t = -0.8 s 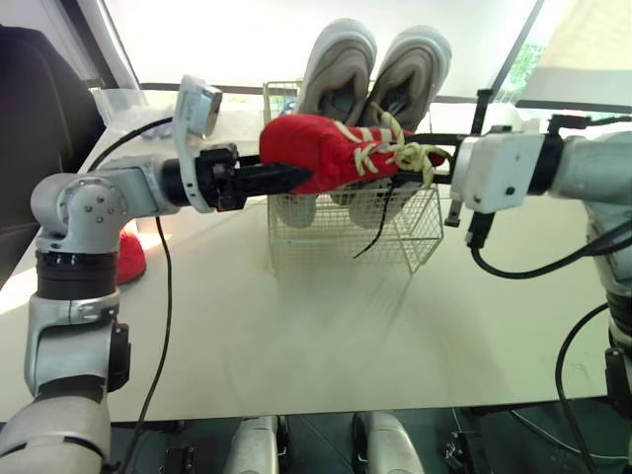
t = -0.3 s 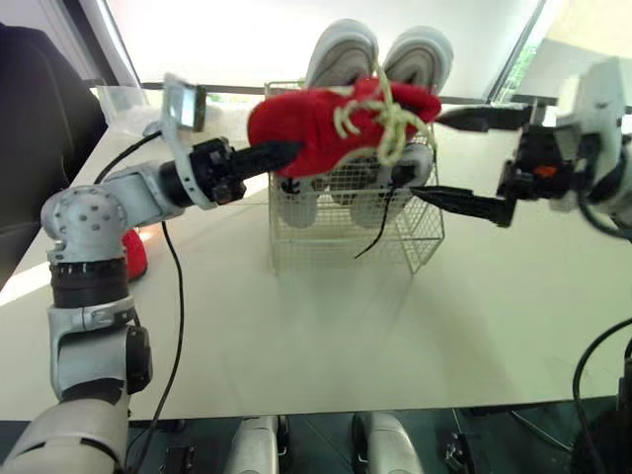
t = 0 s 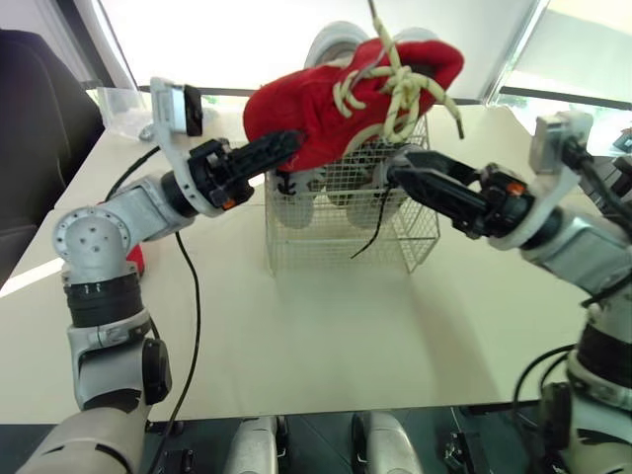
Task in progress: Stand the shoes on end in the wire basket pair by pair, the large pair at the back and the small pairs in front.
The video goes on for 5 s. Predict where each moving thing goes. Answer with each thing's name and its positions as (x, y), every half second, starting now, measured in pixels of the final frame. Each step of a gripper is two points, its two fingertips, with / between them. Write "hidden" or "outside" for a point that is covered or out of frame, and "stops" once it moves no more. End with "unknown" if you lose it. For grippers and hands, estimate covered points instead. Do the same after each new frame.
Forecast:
red shoe with yellow laces: (348, 105) (350, 101) (344, 95) (400, 163) (408, 202) (408, 211) (408, 211) (408, 211) (408, 211) (419, 213) (408, 211)
red shoe with yellow laces: (116, 245) (116, 245) (116, 245) (116, 245) (116, 245) (116, 245) (116, 245) (116, 245) (116, 245) (155, 152) (292, 94)
left gripper: (303, 136)/(292, 133) (308, 134)/(297, 132) (314, 155)/(299, 149) (280, 176)/(266, 159) (275, 191)/(262, 170) (272, 193)/(257, 172) (226, 205)/(213, 188) (168, 220)/(159, 207) (111, 235)/(105, 227) (158, 146)/(144, 124) (278, 79)/(270, 61)
right gripper: (404, 155)/(389, 172) (359, 117)/(349, 103) (362, 116)/(352, 102) (414, 156)/(409, 170) (421, 184)/(419, 203) (435, 189)/(431, 228) (436, 161)/(431, 213) (433, 125)/(427, 189) (430, 90)/(423, 164) (429, 95)/(415, 166) (410, 98)/(400, 165)

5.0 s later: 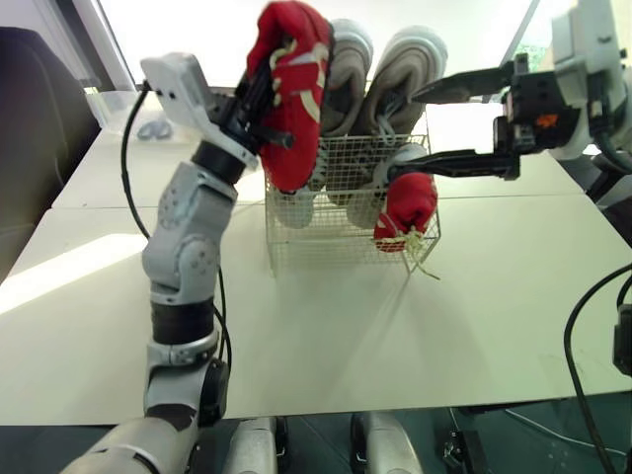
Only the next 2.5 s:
red shoe with yellow laces: (292, 94) (308, 138) (324, 183) (319, 209) (307, 214) (313, 213)
left gripper: (278, 79)/(270, 61) (296, 125)/(286, 109) (315, 170)/(302, 158) (319, 200)/(277, 174) (294, 208)/(248, 180) (252, 205)/(217, 178)
right gripper: (410, 98)/(400, 165) (409, 99)/(400, 166) (408, 101)/(401, 167) (400, 105)/(396, 168) (395, 102)/(391, 165) (434, 117)/(424, 172)

